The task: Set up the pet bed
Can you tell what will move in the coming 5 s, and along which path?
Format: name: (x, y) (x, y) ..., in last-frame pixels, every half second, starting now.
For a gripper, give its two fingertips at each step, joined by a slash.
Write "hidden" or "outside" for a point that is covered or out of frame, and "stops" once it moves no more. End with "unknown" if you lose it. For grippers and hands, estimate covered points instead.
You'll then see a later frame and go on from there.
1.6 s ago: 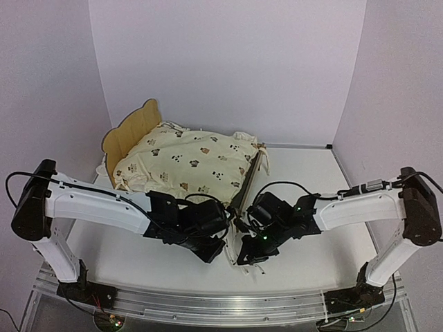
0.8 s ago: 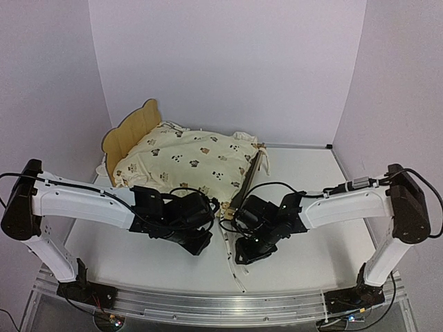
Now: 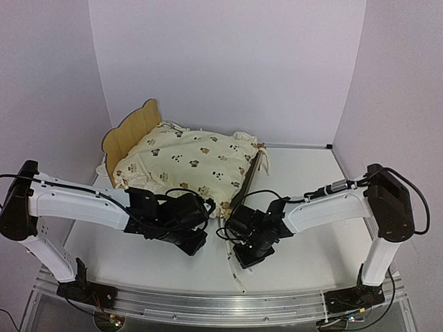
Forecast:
robot's left gripper: (193, 236)/(203, 243) (189, 233)/(199, 240) (185, 233)/(195, 239) (188, 228)/(198, 234) (192, 229)/(201, 233) (192, 228)/(201, 232) (190, 228)/(199, 232) (193, 225)/(202, 228) (198, 215)/(208, 218) (209, 220)/(218, 223) (218, 218)/(225, 222)
robot's right gripper: (244, 263)/(244, 263) (219, 260)/(219, 260) (215, 266)/(225, 263) (239, 273)/(251, 268) (235, 280)/(245, 274) (232, 279)/(240, 274) (235, 274)/(235, 274) (243, 265)/(243, 265) (245, 249)/(245, 249) (248, 238)/(248, 238) (246, 241)/(246, 241)

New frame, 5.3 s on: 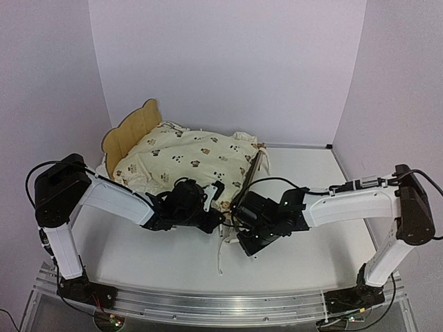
robot's left gripper: (223, 219)/(224, 220) (220, 221)/(225, 223) (221, 224)/(223, 225) (223, 228)/(223, 228) (223, 227)/(223, 227) (223, 227)/(223, 227) (217, 225)/(219, 226) (212, 227)/(217, 230) (220, 226)/(220, 226) (222, 232)/(222, 232) (222, 231)/(222, 231)
robot's right gripper: (247, 243)/(247, 243) (244, 238)/(244, 238) (243, 240)/(243, 240) (253, 247)/(253, 247) (246, 238)/(246, 238) (237, 229)/(237, 229) (236, 226)/(236, 226) (242, 231)/(242, 231) (246, 232)/(246, 232) (248, 235)/(248, 235) (240, 227)/(240, 227)

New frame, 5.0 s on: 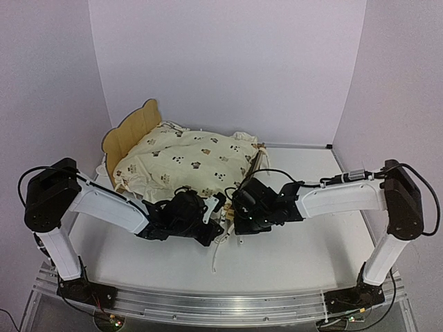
robot's left gripper: (222, 231)/(222, 231) (223, 232)/(223, 232) (223, 235)/(223, 235) (223, 232)/(223, 232) (216, 227)/(223, 231) (200, 219)/(211, 225) (195, 219)/(202, 223) (201, 223)/(208, 227) (204, 224)/(209, 227) (208, 223)/(210, 224) (210, 222)/(210, 222)
robot's right gripper: (240, 227)/(240, 227) (228, 224)/(228, 224) (225, 228)/(225, 228) (220, 223)/(220, 223) (215, 225)/(215, 225) stops

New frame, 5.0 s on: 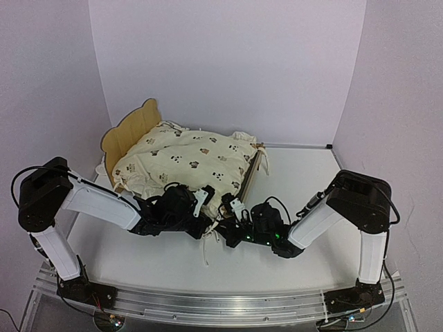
robot's left gripper: (210, 222)/(210, 222) (206, 219)/(206, 219) (203, 219)/(203, 219) (201, 220)/(201, 220) (199, 221)/(199, 221) (196, 216)/(196, 216) (198, 223)/(206, 226) (199, 226)/(209, 231) (205, 222)/(213, 227) (207, 220)/(217, 226) (212, 221)/(223, 227)
robot's right gripper: (213, 225)/(214, 225) (222, 229)/(229, 225) (204, 245)/(213, 241) (197, 253)/(208, 249) (199, 249)/(201, 248) (221, 253)/(221, 253) (226, 250)/(226, 250) (225, 251)/(225, 251) (223, 251)/(223, 251) stops

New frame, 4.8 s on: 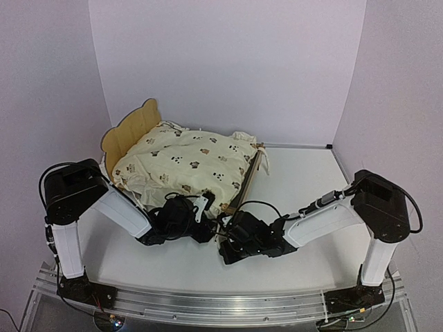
robot's left gripper: (210, 222)/(220, 228) (215, 220)/(226, 228) (225, 222)/(225, 222) (216, 224)/(216, 224) (211, 223)/(220, 227) (210, 225)/(223, 232) (212, 227)/(223, 237) (217, 217)/(228, 232) (221, 218)/(231, 234) (229, 221)/(230, 223) (210, 225)/(210, 225)
robot's right gripper: (221, 252)/(221, 252) (220, 253)/(220, 253) (217, 252)/(217, 252) (231, 254)/(231, 254) (233, 254)/(233, 254) (234, 257)/(234, 257) (250, 255)/(250, 255) (259, 249)/(259, 249) (263, 237)/(263, 237) (264, 236)/(264, 236) (265, 233)/(265, 233)

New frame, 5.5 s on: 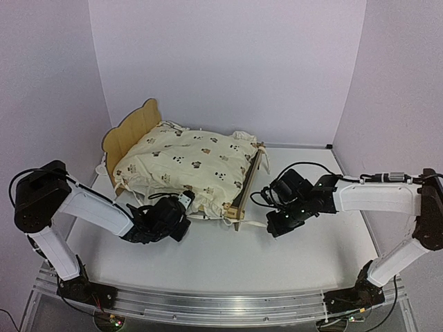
wooden pet bed frame: (179, 165) (179, 165) (179, 165) (179, 165) (179, 165) (179, 165) (185, 172) (192, 180) (196, 185) stops
cream animal-print mattress with ties: (190, 167) (190, 168) (190, 169) (190, 169) (190, 169) (190, 169) (193, 175) (196, 181) (198, 185) stops
robot's left gripper: (182, 219)/(182, 219) (168, 208)/(168, 208) (163, 207)/(163, 207) (146, 202)/(159, 204) (130, 197)/(146, 197) (141, 199)/(155, 198) (148, 200)/(162, 200) (148, 204)/(162, 205) (139, 206)/(153, 207) (132, 207)/(146, 206) (135, 203)/(149, 203)
robot's right gripper: (270, 230)/(270, 230) (274, 235)/(274, 235) (268, 240)/(268, 240) (249, 239)/(264, 235) (270, 145)/(285, 149) (256, 136)/(266, 141) (257, 155)/(261, 156) (270, 175)/(274, 176) (267, 200)/(282, 199) (285, 153)/(294, 153) (268, 180)/(273, 180)

